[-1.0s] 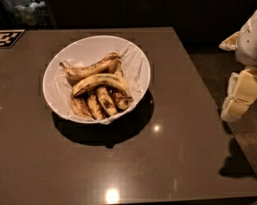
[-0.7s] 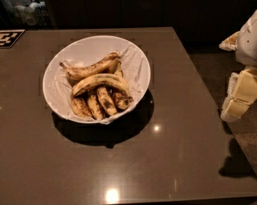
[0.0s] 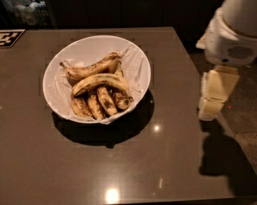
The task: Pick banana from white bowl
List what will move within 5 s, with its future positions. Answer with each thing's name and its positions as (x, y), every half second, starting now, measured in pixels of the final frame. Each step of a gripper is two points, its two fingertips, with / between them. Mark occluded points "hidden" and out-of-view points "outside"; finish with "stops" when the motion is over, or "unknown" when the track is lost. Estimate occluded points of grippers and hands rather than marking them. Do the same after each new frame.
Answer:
robot gripper with yellow fingers: (206, 119)/(197, 46) (180, 116)/(173, 46) (165, 112)/(159, 44) (140, 103)/(137, 40) (119, 95)/(118, 38) (114, 97)/(115, 43) (113, 96)/(115, 46) (113, 95)/(117, 49) (113, 95)/(117, 50) (112, 95)/(116, 57) (111, 93)/(114, 66)

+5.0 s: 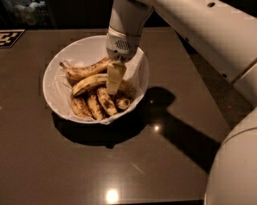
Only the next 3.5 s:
curved yellow banana: (102, 83) (101, 84) (101, 85) (102, 85) (105, 86) (108, 87) (112, 88) (121, 95)
robot gripper with yellow fingers: (111, 93)/(114, 66) (111, 90)/(113, 74) (110, 87)/(111, 74) (110, 86)/(110, 73) (112, 86)/(109, 72) (114, 86)/(109, 72) (118, 90)/(108, 74) (124, 99)/(113, 81)

